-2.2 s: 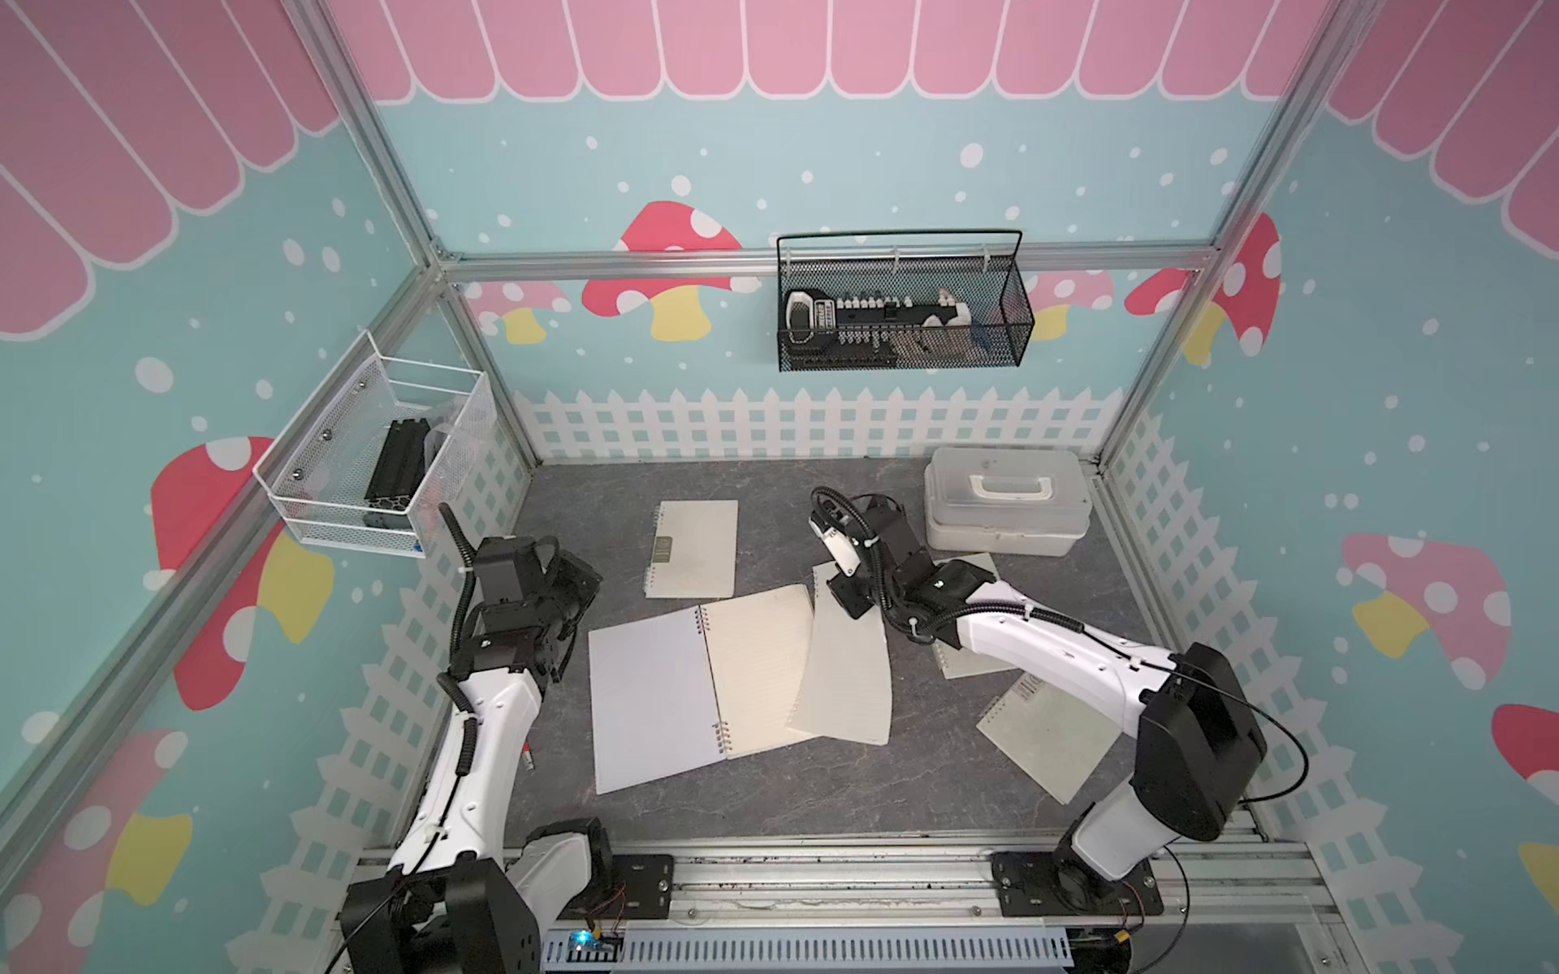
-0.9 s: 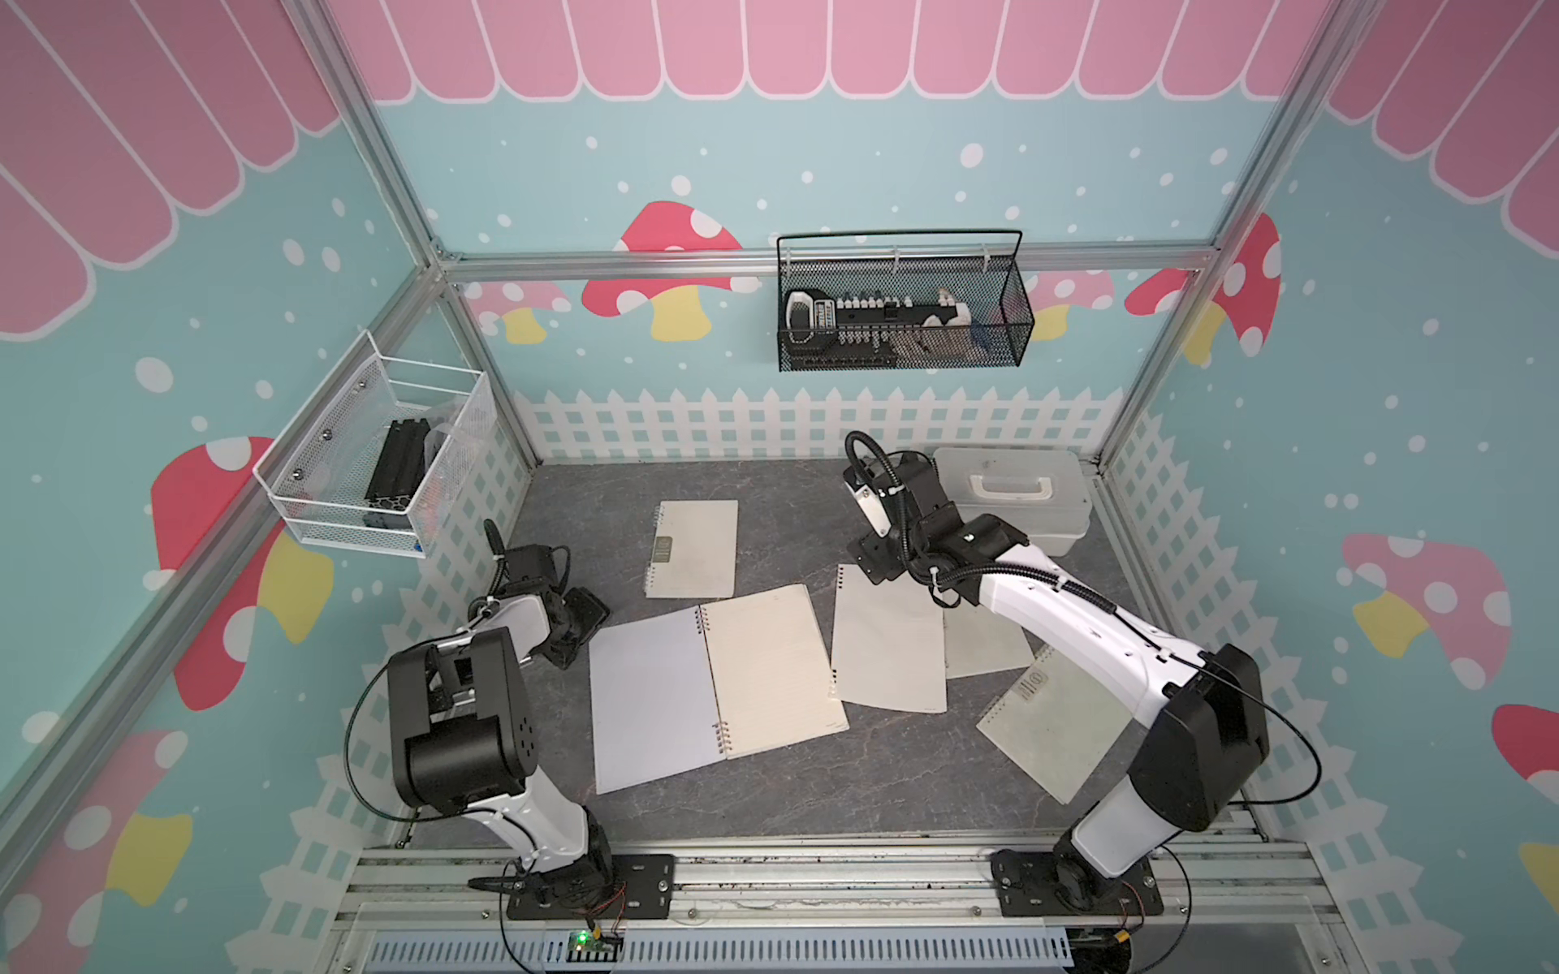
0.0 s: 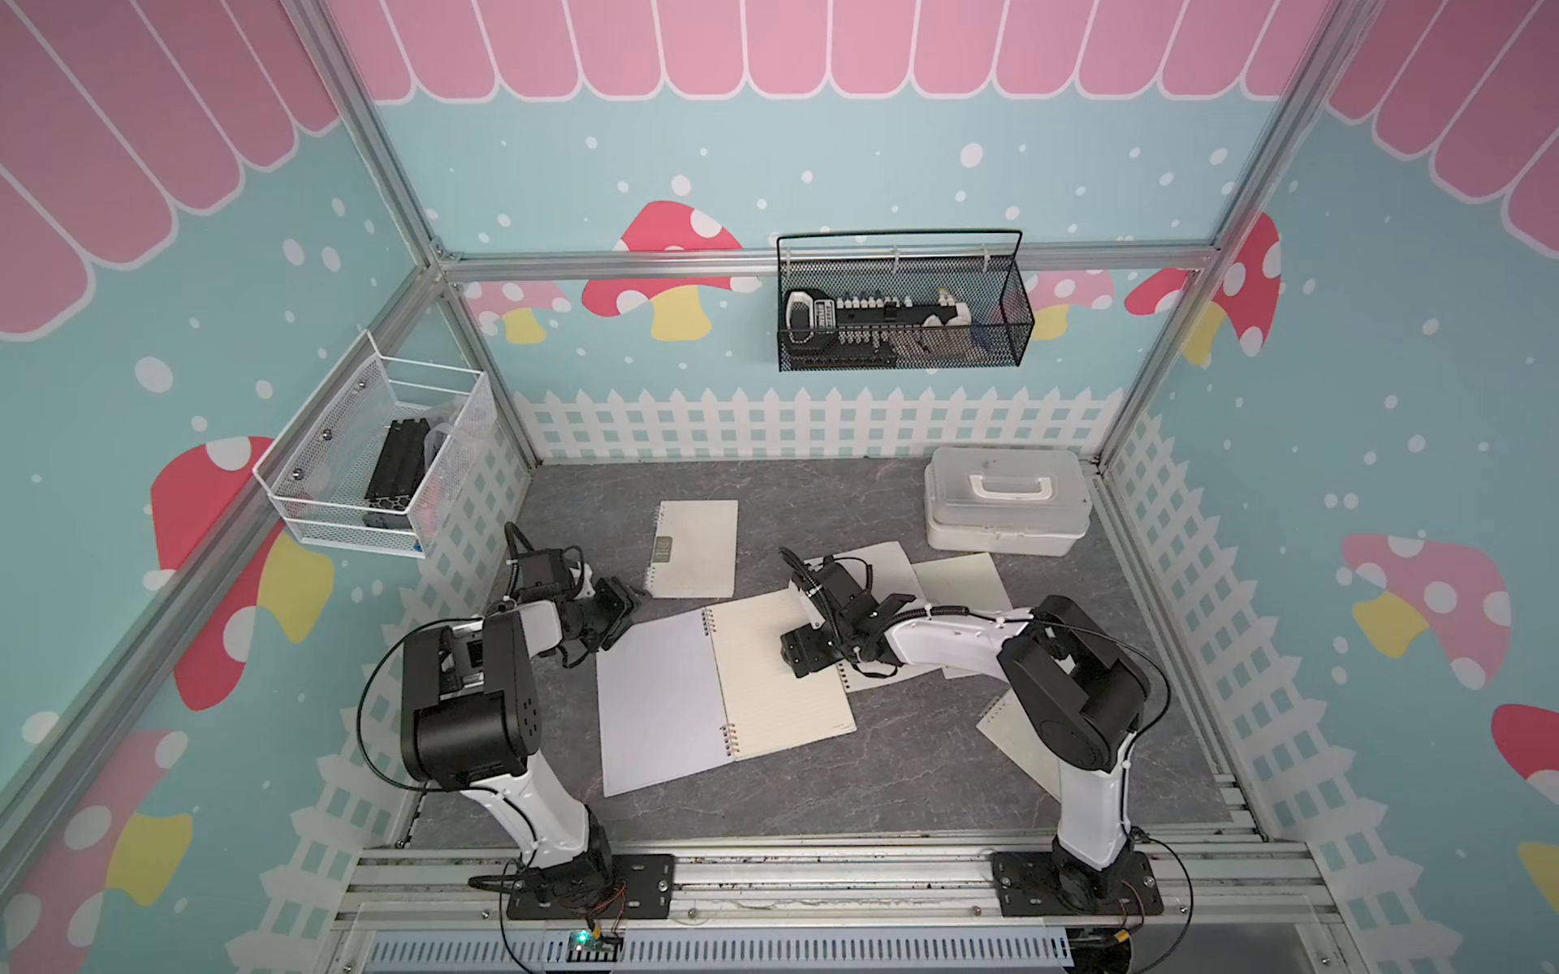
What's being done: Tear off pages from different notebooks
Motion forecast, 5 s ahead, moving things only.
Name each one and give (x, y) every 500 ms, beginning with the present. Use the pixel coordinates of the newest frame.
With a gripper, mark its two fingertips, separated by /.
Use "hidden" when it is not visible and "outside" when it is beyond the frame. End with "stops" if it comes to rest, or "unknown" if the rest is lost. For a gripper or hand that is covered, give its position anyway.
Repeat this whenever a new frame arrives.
large cream notebook page: (877, 614) (877, 611) (879, 611) (882, 613) (885, 615) (884, 616) (892, 616) stops
robot's left gripper: (633, 622)/(650, 597) (650, 622)/(650, 621) (592, 664)/(618, 632) (579, 669)/(607, 636) (606, 634)/(628, 605) (617, 621)/(636, 595) (627, 615)/(643, 590) stops
robot's right gripper: (785, 655)/(827, 636) (791, 652)/(834, 634) (801, 655)/(846, 636) (809, 678)/(854, 655) (804, 681)/(848, 663) (797, 675)/(837, 663) (785, 658)/(827, 644) (785, 631)/(830, 602) (818, 660)/(859, 647) (805, 658)/(832, 651) (785, 649)/(808, 649)

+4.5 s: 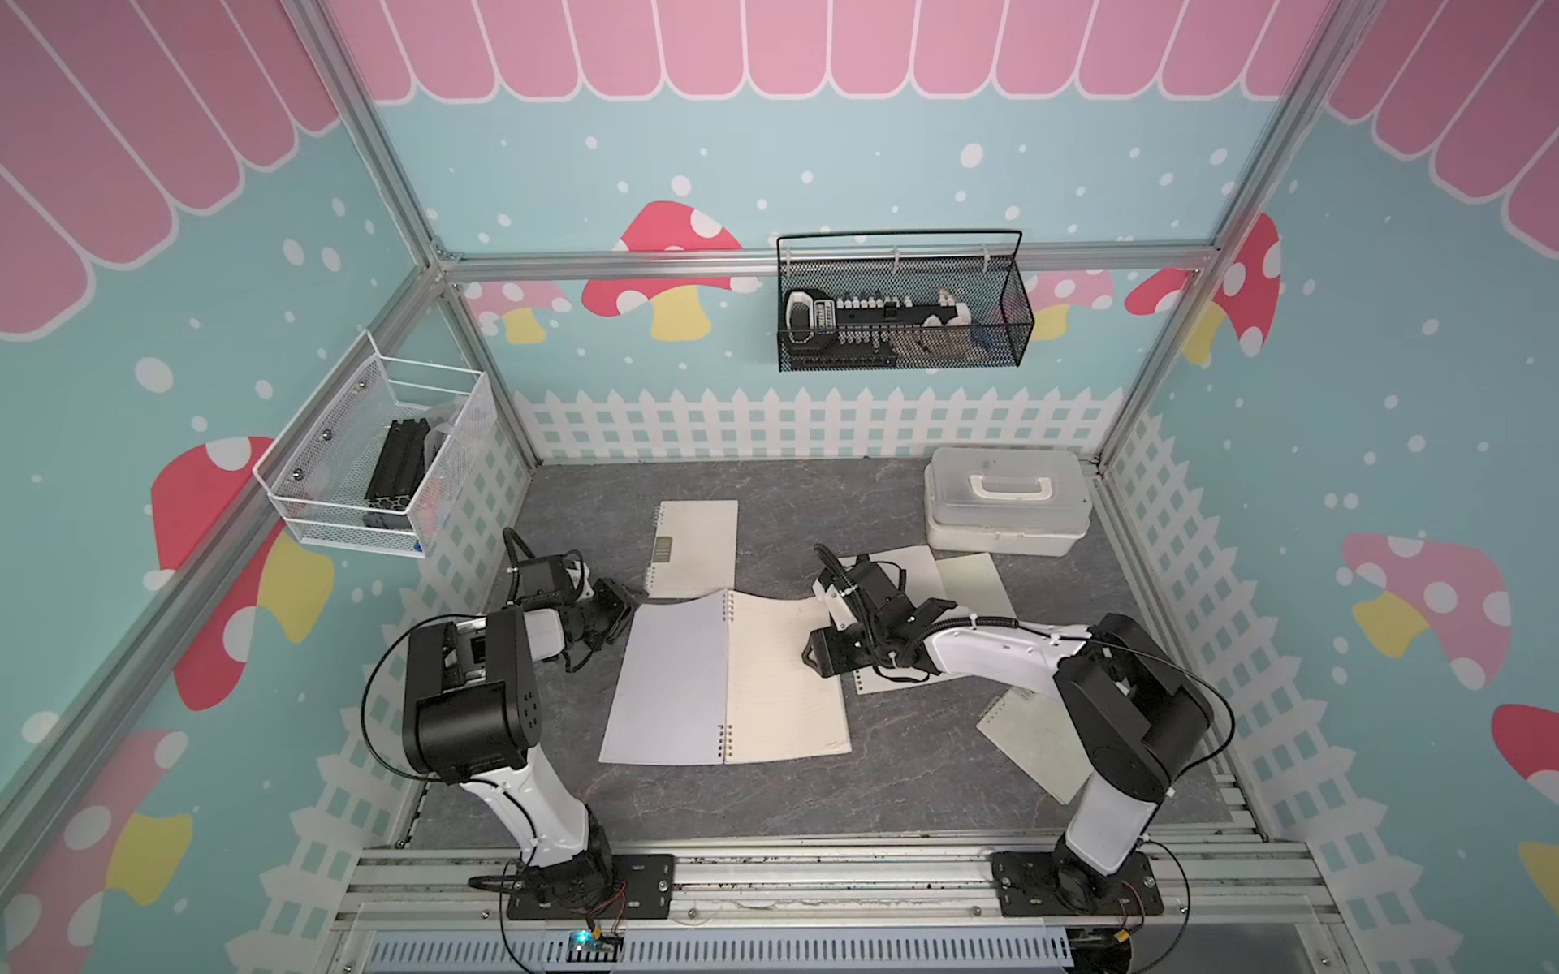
large spiral notebook: (726, 677) (722, 679) (738, 652) (734, 599) (752, 595) (759, 604) (695, 604) (647, 619) (629, 592) stops
robot's left gripper: (635, 615)/(647, 596) (635, 615)/(647, 597) (624, 622)/(642, 591) (631, 638)/(639, 594) (665, 591)/(662, 559) (673, 566)/(672, 561) (621, 513)/(622, 512) (559, 531)/(560, 530) (549, 478)/(557, 477) (636, 498)/(670, 493) (650, 497)/(677, 487)
robot's right gripper: (804, 657)/(830, 650) (786, 651)/(809, 651) (791, 621)/(792, 621) (765, 555)/(766, 555) (771, 562)/(772, 561) (785, 575)/(786, 575) (752, 611)/(762, 609) (751, 606)/(777, 599) (764, 616)/(791, 608) (782, 639)/(809, 631) (797, 646)/(826, 638)

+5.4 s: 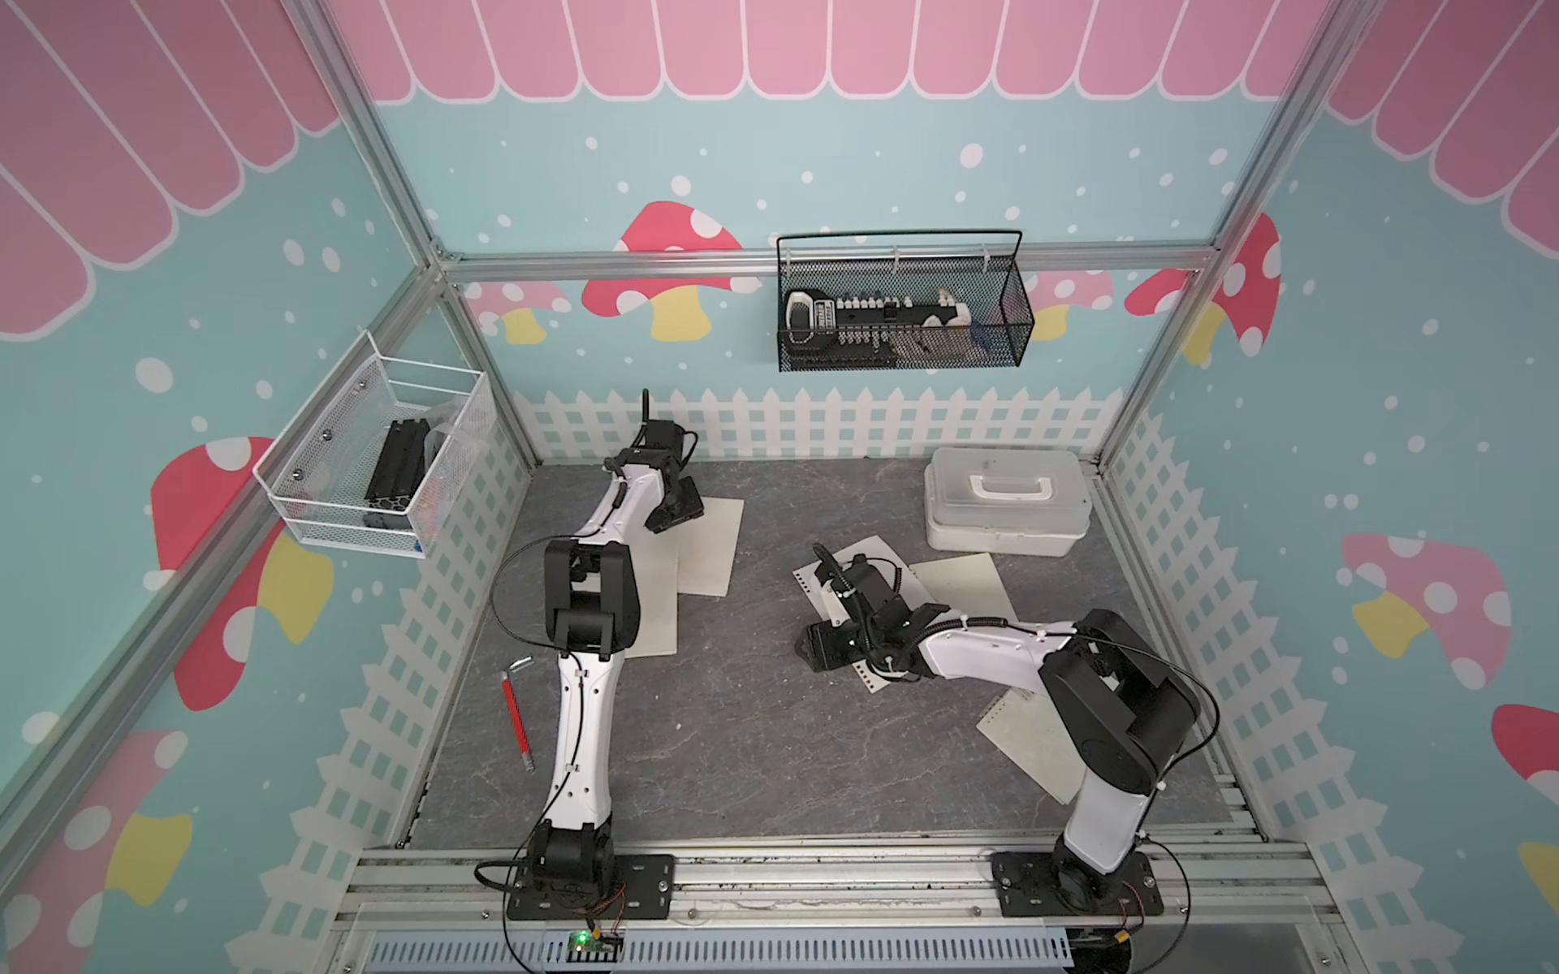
large spiral notebook: (616, 592) (609, 604) (591, 602) (572, 604) stops
small spiral notebook: (697, 545) (697, 545) (697, 545) (697, 545) (697, 536) (697, 536) (702, 541) (723, 571) (749, 634) stops
robot's left gripper: (669, 523)/(692, 514) (692, 539)/(716, 530) (691, 613)/(720, 603) (635, 606)/(663, 591) (644, 557)/(677, 539) (653, 526)/(693, 510) (662, 541)/(695, 528) (685, 585)/(720, 573) (707, 660)/(743, 646) (692, 666)/(737, 646) (697, 640)/(737, 619)
robot's right gripper: (797, 647)/(828, 638) (798, 641)/(830, 632) (798, 641)/(829, 632) (800, 652)/(832, 643) (784, 633)/(815, 626) (762, 604)/(794, 600) (742, 574)/(769, 577) (754, 579)/(769, 582) (786, 660)/(802, 659) (781, 655)/(800, 654) (777, 649)/(799, 649)

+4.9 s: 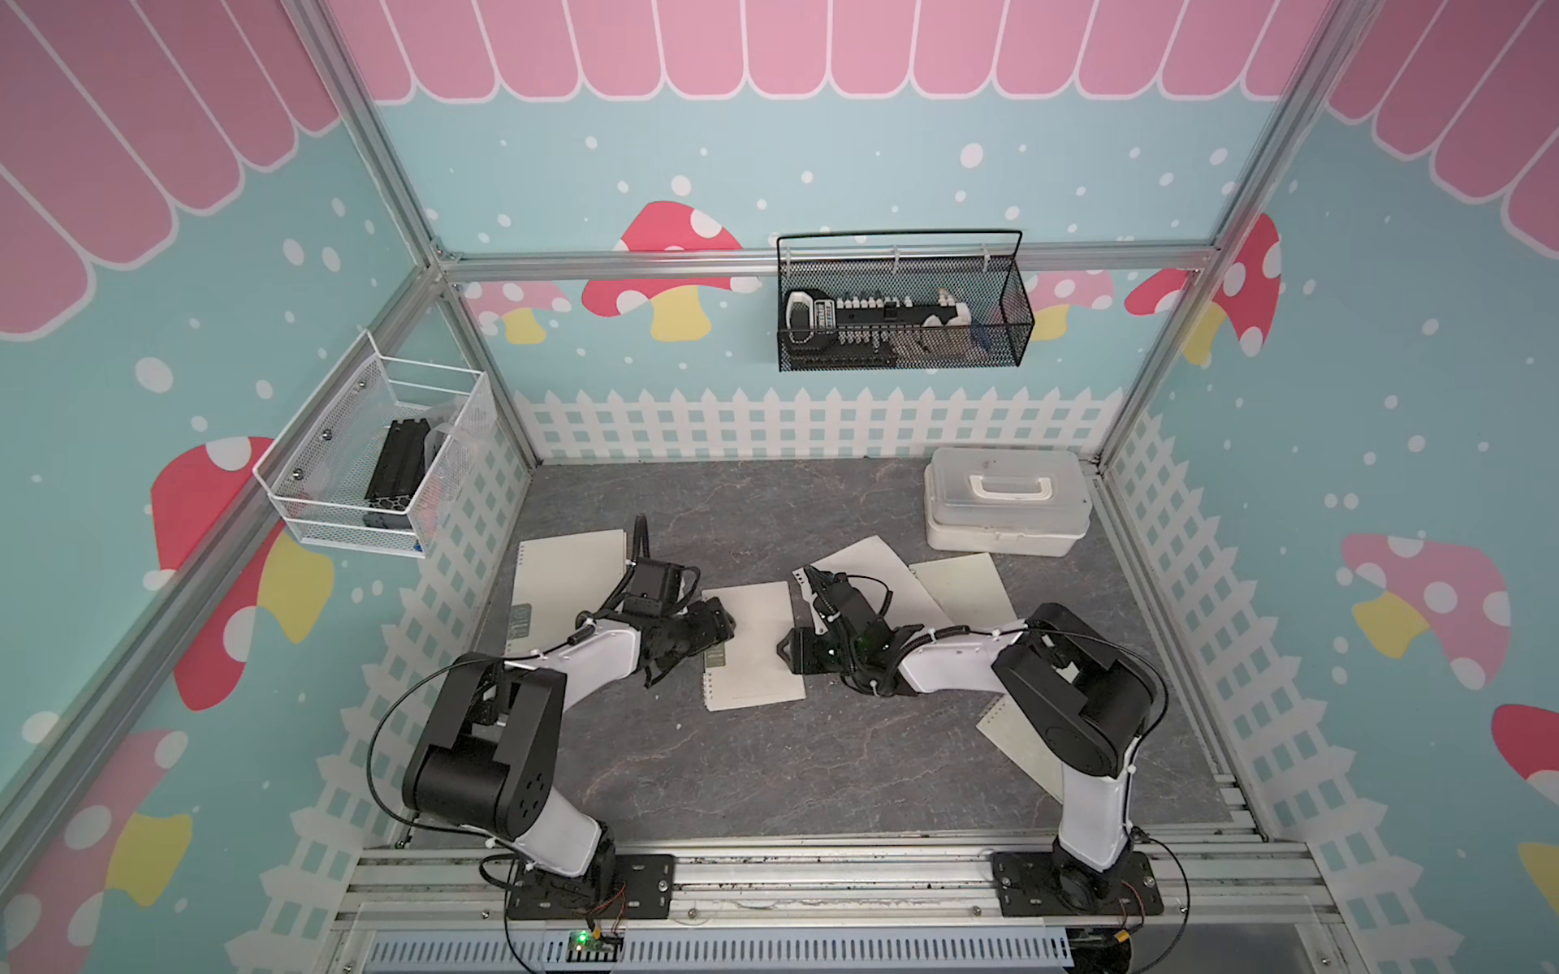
robot's left gripper: (691, 646)/(733, 624) (716, 631)/(751, 612) (724, 652)/(757, 627) (687, 654)/(717, 618) (686, 622)/(712, 590) (686, 634)/(709, 608) (678, 641)/(690, 631) (673, 632)/(675, 631) stops
robot's right gripper: (779, 648)/(802, 647) (781, 653)/(801, 652) (770, 638)/(787, 638) (737, 650)/(753, 647) (697, 662)/(712, 651) (684, 687)/(696, 675) (787, 654)/(811, 643) (805, 658)/(836, 647) (799, 656)/(833, 647) (798, 656)/(823, 650) (790, 653)/(814, 647)

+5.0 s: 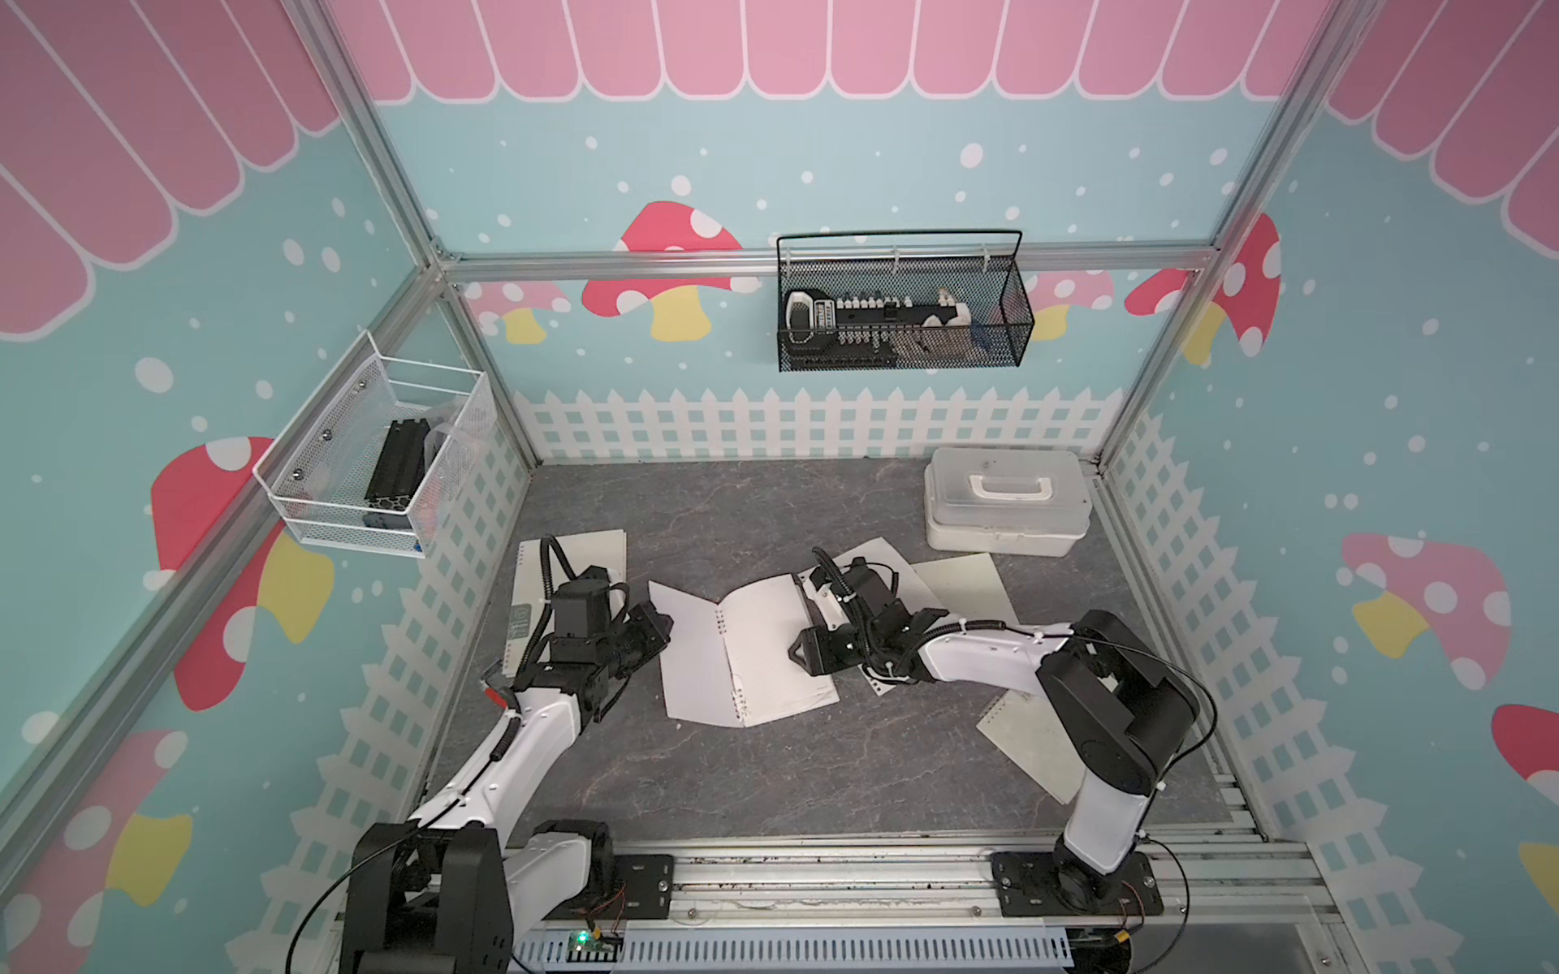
small white notebook page: (777, 648) (770, 643) (767, 638) (767, 632) (765, 631) (764, 642) (759, 652) (760, 647) (774, 647) (780, 665) (768, 709)
robot's left gripper: (670, 622)/(671, 621) (674, 614)/(675, 614) (677, 610)/(678, 609) (679, 599)/(680, 598) (682, 599)/(683, 599) (687, 602)/(688, 601) (692, 612)/(693, 612) (699, 608)/(700, 608) (699, 603)/(700, 603) (695, 604)/(696, 604) (684, 609)/(685, 608)
robot's right gripper: (790, 653)/(814, 647) (779, 652)/(804, 640) (771, 646)/(796, 632) (765, 637)/(789, 622) (763, 629)/(787, 613) (766, 645)/(790, 628) (756, 656)/(779, 639) (742, 641)/(753, 635) (757, 633)/(781, 625) (773, 641)/(774, 640) (747, 681)/(748, 680)

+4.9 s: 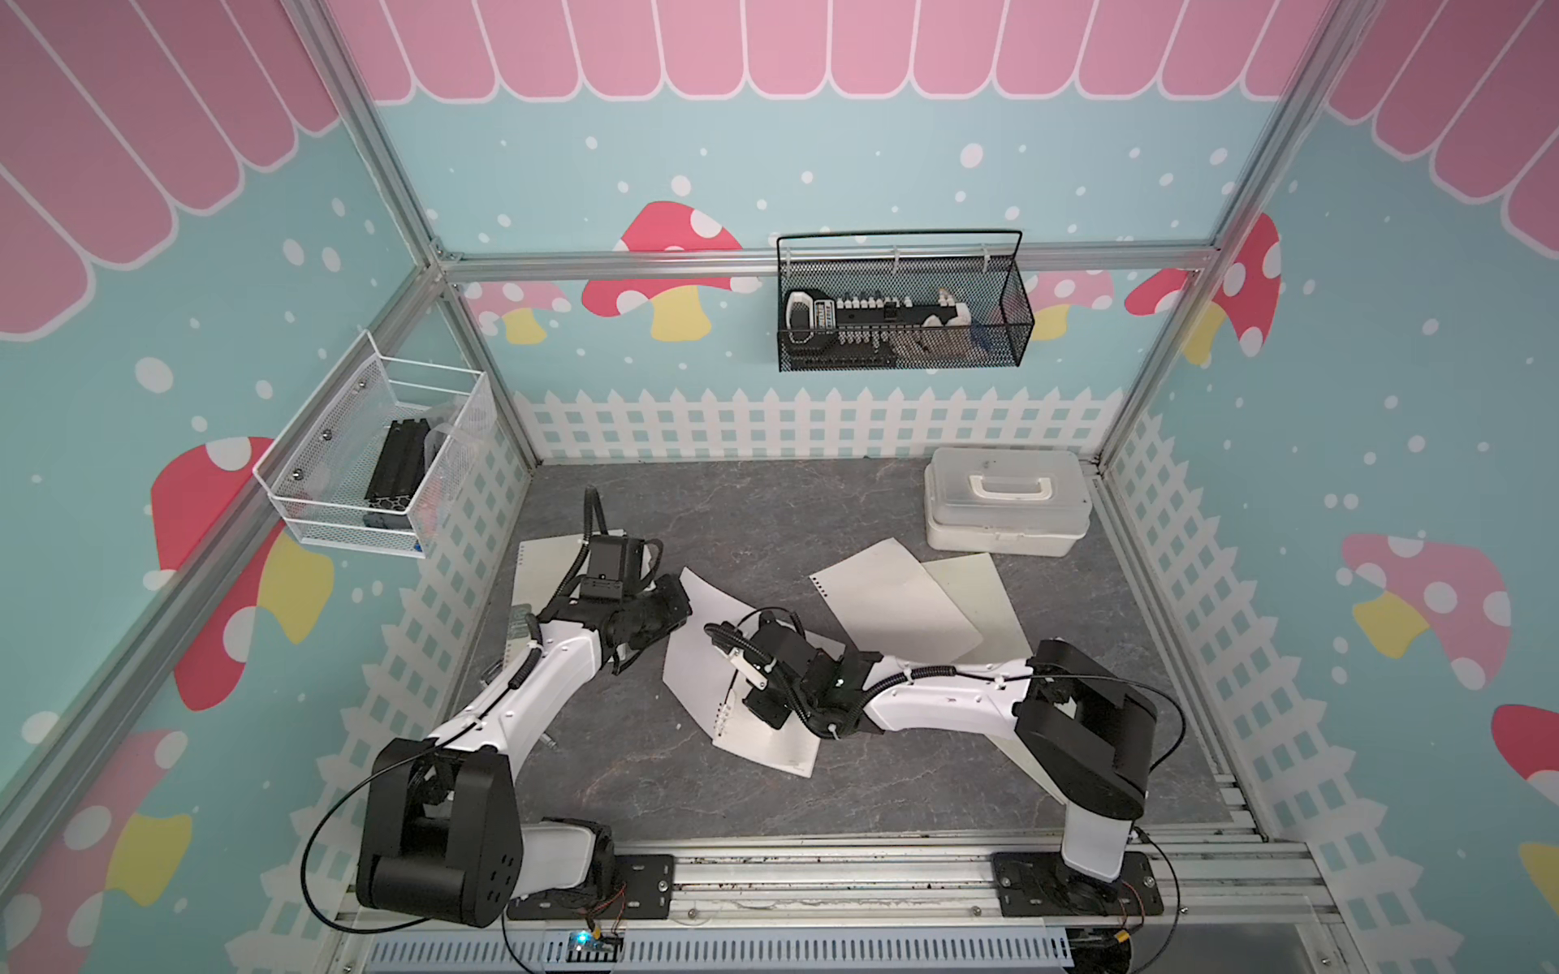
small spiral notebook: (753, 677) (743, 682) (738, 675) (734, 669) (726, 647) (724, 638) (728, 672) (724, 638) (724, 633) (704, 621) (713, 617)
small white notebook page: (772, 706) (750, 718) (756, 704) (761, 690) (755, 648) (748, 637) (738, 706) (709, 711) (685, 752) (862, 597) (871, 570)
robot's left gripper: (686, 607)/(687, 606) (667, 615)/(668, 614) (660, 611)/(661, 610) (650, 611)/(651, 610) (646, 601)/(647, 600) (649, 600)/(650, 599) (648, 606)/(649, 605) (642, 599)/(643, 598) (636, 598)/(637, 597) (624, 571)/(625, 570) (678, 538)/(701, 531)
robot's right gripper: (750, 678)/(750, 677) (731, 695)/(732, 694) (727, 681)/(727, 680) (732, 686)/(732, 686) (728, 633)/(740, 621) (722, 619)/(729, 613) (701, 668)/(701, 667) (695, 706)/(695, 705) (704, 764)/(705, 763) (826, 557)/(826, 557) (864, 561)/(877, 554)

